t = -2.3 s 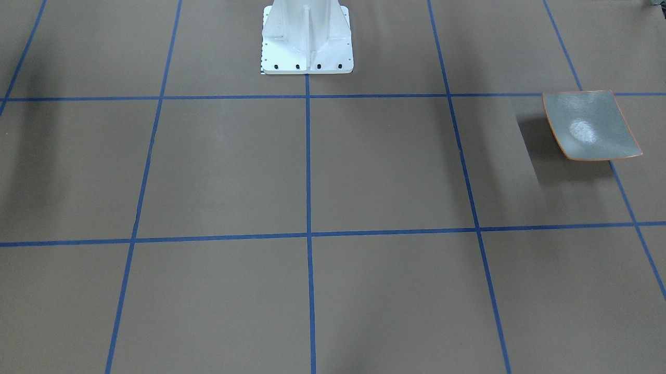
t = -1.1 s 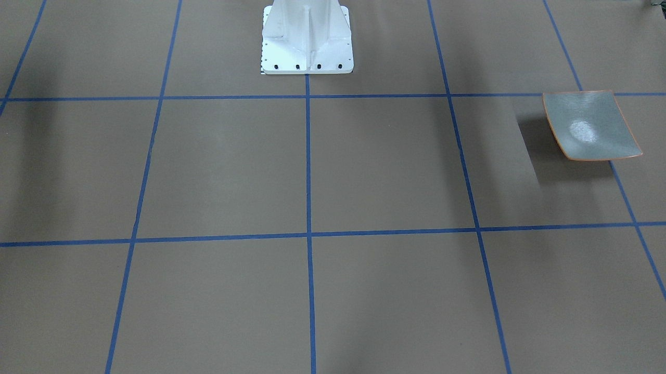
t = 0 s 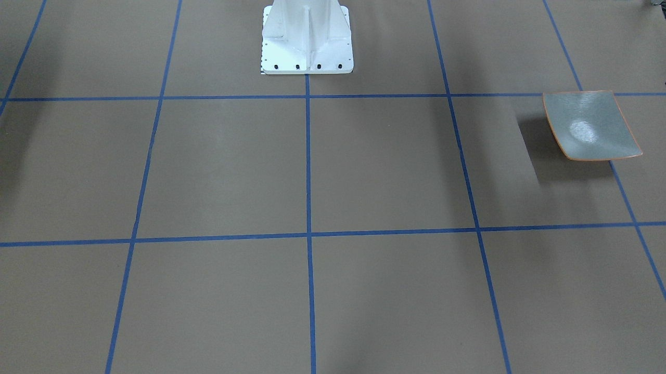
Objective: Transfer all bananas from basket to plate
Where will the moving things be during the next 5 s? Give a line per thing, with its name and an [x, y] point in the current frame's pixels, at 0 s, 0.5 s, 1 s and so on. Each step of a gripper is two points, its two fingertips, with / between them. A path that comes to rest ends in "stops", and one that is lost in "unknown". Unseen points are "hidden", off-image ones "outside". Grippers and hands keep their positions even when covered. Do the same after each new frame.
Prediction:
small bright yellow banana: hidden hidden hidden hidden hidden hidden hidden hidden [155, 197] [262, 165] [332, 133]
robot's left gripper: outside outside outside outside outside/[665, 88] outside/[665, 89] outside outside outside [637, 152]/[595, 130] [498, 139]/[464, 109]
robot's right gripper: outside outside outside outside outside outside outside [21, 214]/[0, 220] [159, 203]/[142, 206] [274, 164]/[259, 166] [340, 127]/[324, 132]

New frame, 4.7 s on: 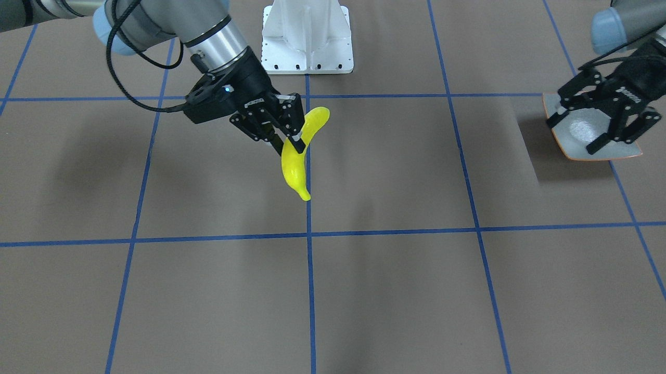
small bright yellow banana: [299, 154] [349, 122] [360, 114] [367, 109] [371, 106] [373, 105] [420, 113] [489, 119] [553, 114] [585, 113] [584, 116]
robot's left gripper: [591, 151]/[552, 127] [460, 130]/[428, 97] [413, 111]/[385, 75] [392, 95]/[368, 57] [378, 82]/[367, 65] [378, 81]/[368, 66] [414, 95]/[404, 83] [486, 99]/[475, 89] [560, 90]/[548, 83] [595, 103]/[582, 97] [606, 110]/[588, 102]
robot's right gripper: [300, 151]/[284, 154] [354, 116]/[338, 122] [370, 103]/[354, 110] [374, 99]/[358, 106] [375, 96]/[359, 104] [380, 80]/[346, 98] [326, 114]/[284, 133] [226, 162]/[184, 175] [147, 176]/[103, 189] [48, 184]/outside outside

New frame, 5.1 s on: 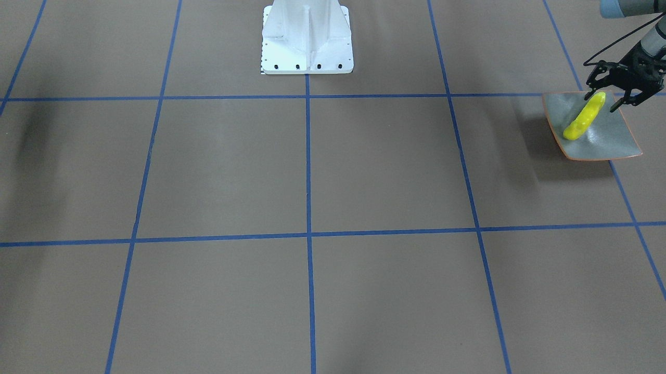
robot's left gripper: [609, 111]/[588, 101] [637, 121]/[602, 105] [649, 134]/[612, 115] [652, 136]/[614, 118] [652, 136]/[614, 117] [652, 131]/[613, 112] [652, 130]/[613, 110] [652, 131]/[612, 111] [653, 129]/[613, 109] stops

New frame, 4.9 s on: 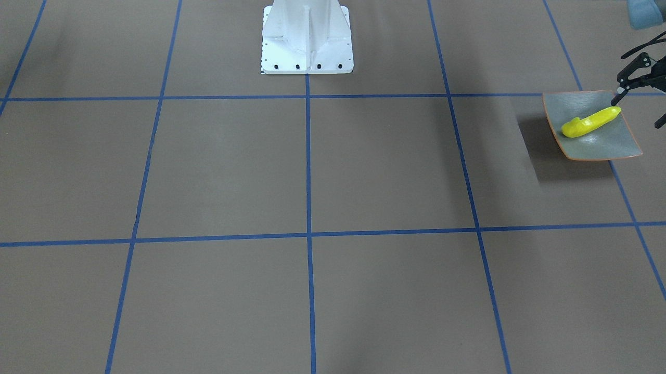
large curved yellow banana: hidden hidden hidden hidden hidden [85, 207] [220, 183] [269, 158] [314, 132] [340, 116] [347, 109]
robot's left gripper: [655, 127]/[614, 106] [653, 125]/[614, 105] [652, 126]/[612, 106] [646, 136]/[606, 116] [596, 144]/[561, 121] [534, 141]/[504, 120] [498, 130]/[473, 116] [442, 125]/[422, 121] [414, 119]/[393, 122] [398, 112]/[374, 113] [377, 114]/[354, 116]
robot's right gripper: outside outside outside outside outside [87, 178]/[64, 193] [213, 159]/[193, 172] [278, 142]/[259, 150] [312, 116]/[296, 121] [323, 106]/[308, 110] [330, 100]/[315, 103]

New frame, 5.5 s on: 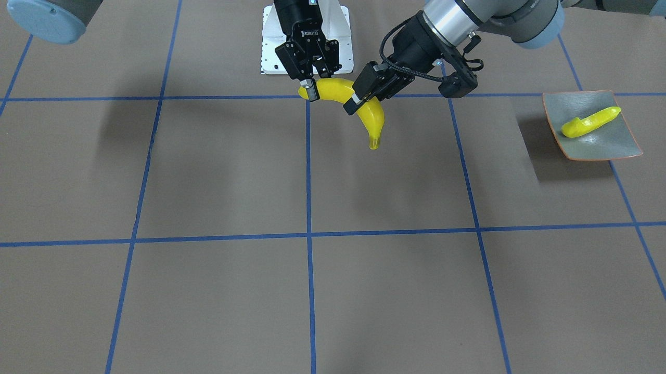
large curved yellow banana: [353, 103] [358, 99] [391, 96] [446, 93] [507, 83] [559, 82] [584, 88] [592, 94] [599, 101] [610, 108] [623, 114]
robot's left gripper: [361, 110]/[346, 110] [363, 106]/[352, 106] [392, 104]/[382, 103] [455, 98]/[444, 97] [510, 90]/[498, 86] [574, 90]/[564, 82] [591, 94]/[583, 85] [598, 100]/[589, 91] [605, 111]/[597, 102] [616, 112]/[609, 104] [637, 121]/[631, 113]
robot's right gripper: [331, 98]/[317, 101] [340, 82]/[309, 89] [327, 92]/[288, 105] [272, 138]/[226, 157] [206, 172]/[153, 197] [155, 181]/[99, 209] [122, 182]/[65, 212] stops

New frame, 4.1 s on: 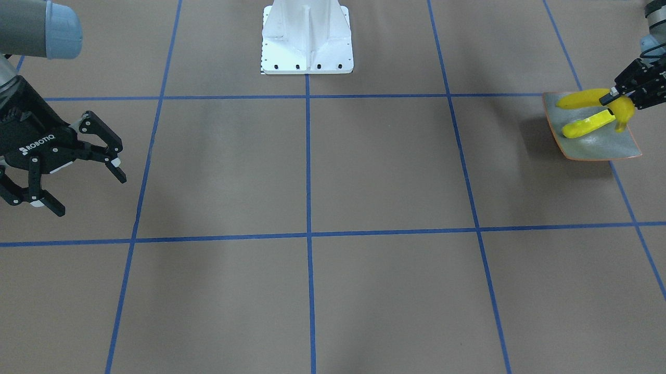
large curved yellow banana: [600, 103] [613, 109] [626, 115] [632, 118] [634, 118] [635, 123] [632, 130] [612, 143] [596, 150] [592, 141] [589, 133]
robot's left gripper: [608, 113]/[600, 104] [620, 114]/[613, 105] [643, 125]/[636, 116] [654, 133]/[646, 125] [652, 129]/[644, 121] [657, 133]/[648, 126] [660, 138]/[652, 131] [660, 137]/[650, 128] [662, 137]/[649, 125] outside/[649, 118] outside/[654, 117]
robot's right gripper: [120, 182]/[63, 212] [120, 182]/[62, 213] [120, 184]/[63, 214] [121, 186]/[63, 217] [121, 186]/[64, 217] [122, 186]/[65, 217] [123, 186]/[65, 217] [123, 186]/[66, 216] [123, 186]/[66, 217] [115, 187]/[57, 217] [16, 195]/outside

